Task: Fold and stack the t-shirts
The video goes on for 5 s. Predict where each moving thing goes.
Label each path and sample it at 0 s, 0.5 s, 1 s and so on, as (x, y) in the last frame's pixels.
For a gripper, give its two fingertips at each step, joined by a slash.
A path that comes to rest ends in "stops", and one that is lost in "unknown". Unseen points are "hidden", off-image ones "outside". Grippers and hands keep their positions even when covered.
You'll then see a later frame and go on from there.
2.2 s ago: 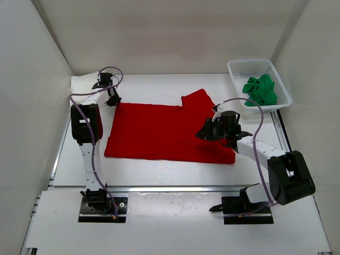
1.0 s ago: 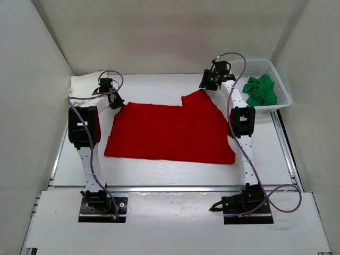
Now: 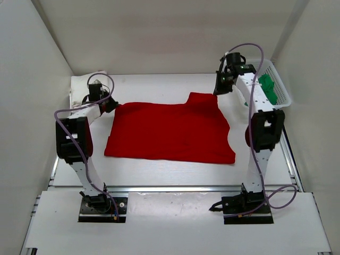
red t-shirt: (173, 132) (169, 137) (170, 142) (172, 144) (173, 145) (174, 146) (175, 147) (175, 147) (174, 145) (170, 139) (165, 127)
robot's left gripper: (118, 105)/(118, 105) (112, 110)/(112, 110) (110, 123)/(110, 123) (110, 121)/(112, 118) (141, 135)/(143, 134) (148, 136)/(149, 135) (154, 129)/(156, 127) (137, 128)/(138, 126) (129, 129)/(130, 126) (148, 133)/(151, 131) (148, 150)/(152, 148)
robot's right gripper: (214, 95)/(215, 95) (218, 127)/(220, 127) (221, 150)/(222, 150) (217, 148)/(218, 148) (197, 140)/(198, 140) (194, 152)/(196, 152) (222, 134)/(225, 136) (225, 134)/(226, 135) (227, 132)/(231, 135) (206, 144)/(207, 144) (189, 105)/(189, 105)

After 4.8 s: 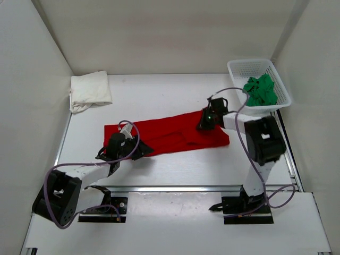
red t-shirt: (166, 135) (162, 115) (162, 115) (162, 115) (178, 122) (190, 126) (189, 127) (186, 133) (188, 118) stops
robot's left gripper: (150, 152)/(153, 150) (145, 153)/(150, 151) (143, 148)/(148, 146) (137, 144)/(143, 142) (146, 151)/(152, 151) (159, 167)/(167, 168) (170, 171)/(170, 171) (159, 173)/(159, 173) (168, 120)/(168, 120) (167, 117)/(169, 116) (173, 133)/(176, 132)
robot's right gripper: (197, 128)/(198, 128) (189, 97)/(190, 98) (171, 136)/(175, 135) (149, 139)/(152, 140) (191, 145)/(194, 146) (209, 162)/(215, 164) (208, 174)/(209, 175) (202, 178)/(203, 178) (211, 126)/(212, 126) (207, 116)/(210, 117) (200, 129)/(201, 129)

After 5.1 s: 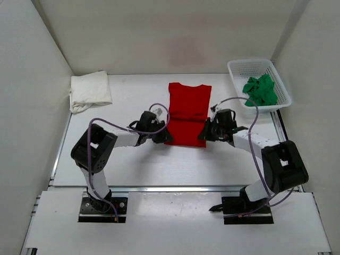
red t-shirt: (188, 115) (182, 122) (178, 126) (177, 129) (176, 139) (176, 132) (177, 124) (177, 123) (176, 126) stops
robot's left gripper: (171, 140)/(173, 139) (162, 156)/(165, 155) (152, 159)/(159, 158) (160, 159)/(160, 159) (152, 169)/(152, 169) (155, 123)/(155, 123) (153, 109)/(154, 108) (161, 113)/(164, 112) (162, 140)/(164, 139) (160, 111)/(163, 109) (152, 117)/(156, 114)
robot's right gripper: (198, 137)/(199, 137) (200, 152)/(201, 153) (200, 157)/(206, 158) (198, 157)/(199, 157) (196, 171)/(197, 171) (201, 123)/(202, 123) (193, 105)/(194, 106) (195, 115)/(196, 116) (193, 139)/(194, 139) (191, 109)/(191, 109) (192, 115)/(193, 115)

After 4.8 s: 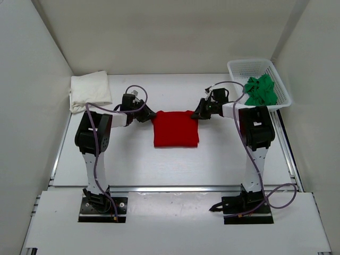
red t-shirt: (176, 129) (176, 129) (179, 129) (175, 112) (150, 100) (116, 96) (92, 93) stops
green t-shirt: (261, 91) (261, 91) (261, 91) (261, 91) (261, 91) (261, 91) (261, 91) (261, 91) (260, 91) (254, 80) (239, 83)
robot's left gripper: (154, 117)/(156, 115) (146, 117)/(155, 110) (155, 128)/(164, 124) (174, 116)/(174, 116) (105, 75)/(109, 67) (88, 108)/(89, 94) (165, 118)/(176, 115) (181, 174)/(184, 175) (176, 173)/(180, 174) (175, 170)/(178, 171) (156, 154)/(160, 152)
robot's right gripper: (191, 117)/(192, 118) (188, 109)/(194, 111) (192, 133)/(198, 134) (197, 138)/(202, 140) (198, 139)/(203, 140) (196, 150)/(200, 151) (206, 113)/(207, 113) (255, 93)/(257, 95) (261, 94)/(267, 97) (258, 78)/(259, 78) (212, 17)/(213, 16)

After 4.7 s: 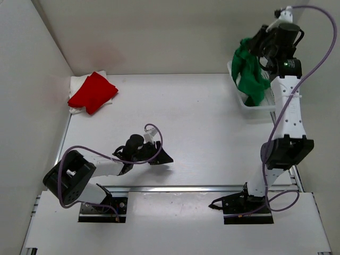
green t-shirt: (250, 73) (230, 90) (210, 108) (194, 123) (196, 121) (193, 121) (190, 121) stops
robot's left gripper: (169, 160)/(173, 160) (145, 150)/(149, 148) (137, 149)/(140, 146) (132, 142)/(138, 137) (148, 146)/(158, 143) (151, 142)/(151, 142) (134, 136)/(139, 133) (162, 118)/(173, 118) (167, 118)/(169, 118) (161, 120)/(161, 120) (125, 152)/(135, 148)
robot's right gripper: (246, 43)/(248, 43) (217, 30)/(219, 29) (205, 127)/(206, 128) (218, 101)/(224, 105) (183, 131)/(191, 131) (182, 132)/(183, 132) (188, 75)/(195, 75) (208, 110)/(213, 110) (212, 144)/(217, 145) (208, 142)/(212, 143) (207, 141)/(213, 142)

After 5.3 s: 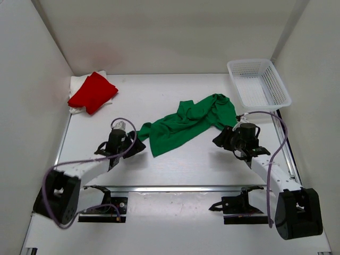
green t-shirt: (189, 122) (187, 122) (187, 122) (187, 122) (187, 122) (181, 124) (178, 125) (177, 126) (176, 126) (178, 122) (188, 109)
robot's left gripper: (135, 150)/(144, 146) (124, 118)/(128, 115) (148, 140)/(148, 140) (150, 153)/(154, 152) (154, 152)/(155, 151) (139, 142)/(139, 142) (130, 147)/(130, 147) (134, 148)/(134, 148) (135, 147)/(135, 147) (139, 137)/(139, 137) (100, 76)/(100, 76)
robot's right gripper: (214, 140)/(220, 142) (218, 142)/(224, 145) (219, 145)/(220, 145) (216, 146)/(218, 147) (216, 145)/(218, 145) (226, 142)/(231, 145) (226, 145)/(231, 148) (225, 149)/(227, 150) (221, 149)/(224, 150) (229, 144)/(230, 144) (282, 72)/(284, 73)

